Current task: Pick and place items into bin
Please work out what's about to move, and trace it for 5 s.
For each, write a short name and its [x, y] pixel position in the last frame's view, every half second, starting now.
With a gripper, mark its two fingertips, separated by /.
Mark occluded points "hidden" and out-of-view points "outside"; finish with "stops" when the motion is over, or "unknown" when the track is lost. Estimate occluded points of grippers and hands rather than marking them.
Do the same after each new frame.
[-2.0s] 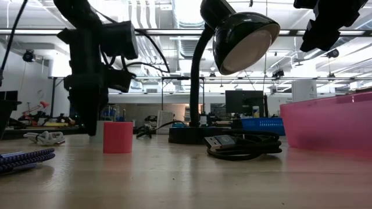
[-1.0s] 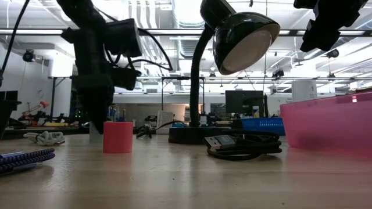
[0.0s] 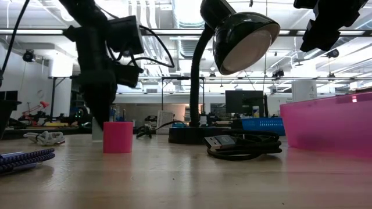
white charger block: [102, 129] [101, 116] [113, 82] [93, 62] [56, 44] hidden hidden hidden hidden hidden hidden
robot's left gripper: [106, 126]/[106, 126] [104, 115]/[103, 112] [113, 85]/[112, 80] [100, 64]/[97, 58] [61, 52]/[57, 45] [27, 33]/[27, 24] outside outside outside outside outside

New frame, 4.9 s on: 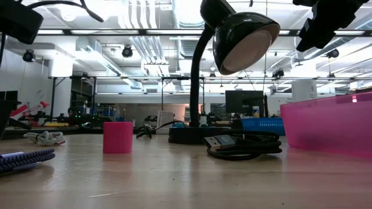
robot's left gripper: outside outside outside outside outside outside outside [66, 60]/[70, 41] [125, 69]/[124, 61] [93, 106]/[86, 105] [63, 123]/[52, 125]

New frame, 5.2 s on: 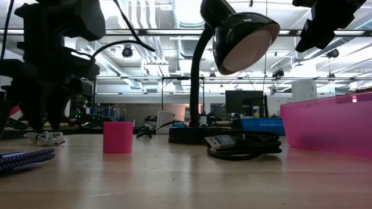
coiled white cable: [45, 138] [45, 138] [44, 138] [43, 137] [41, 131] [53, 111] [89, 69] [131, 29] [157, 5] hidden hidden
robot's left gripper: [54, 124]/[40, 126] [43, 133]/[25, 136] [41, 136]/[23, 140] [36, 139]/[21, 142] [22, 141]/[19, 141] [48, 116]/[47, 116] [97, 70]/[96, 69] [142, 31]/[142, 29] outside outside outside
robot's right gripper: [299, 50]/[298, 53] [297, 53]/[296, 55] [297, 53]/[297, 55] [298, 53]/[297, 55] [298, 53]/[297, 55] [298, 53]/[297, 55] [295, 36]/[292, 40] outside/[277, 3] outside outside outside

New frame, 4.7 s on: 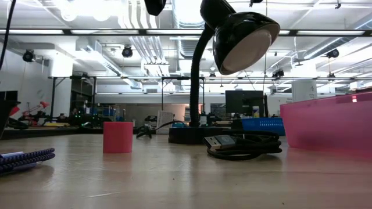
coiled white cable: hidden hidden hidden hidden hidden hidden hidden hidden hidden [346, 15] [353, 56]
robot's right gripper: outside outside outside outside outside outside outside outside outside [312, 12]/[311, 13] [337, 68]/[337, 68]

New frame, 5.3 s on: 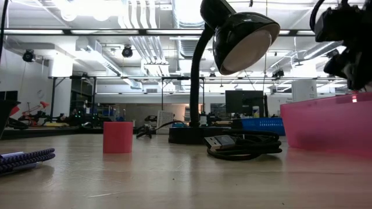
coiled white cable: [362, 80] [360, 93] hidden hidden hidden hidden hidden hidden hidden hidden hidden
robot's left gripper: outside outside outside outside outside [171, 0]/outside [170, 14]/outside [144, 66]/[146, 47] [132, 101]/[126, 90] [124, 129]/[118, 126] [123, 133]/[116, 131]
robot's right gripper: [354, 89]/[354, 89] [352, 102]/[352, 102] [348, 99]/[347, 100] [346, 87]/[341, 93] [336, 66]/[332, 71] [336, 65]/[332, 71] [335, 66]/[331, 71] stops

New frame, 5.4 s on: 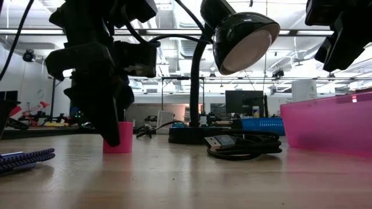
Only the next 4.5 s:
pink charger block: [118, 138] [112, 132] [106, 125] [84, 104] [58, 79] [37, 59] hidden hidden hidden hidden
robot's left gripper: [122, 141]/[115, 141] [121, 143]/[116, 143] [109, 141]/[104, 139] [105, 107]/[101, 100] [80, 81]/[81, 70] [21, 73]/[20, 62] outside outside outside outside

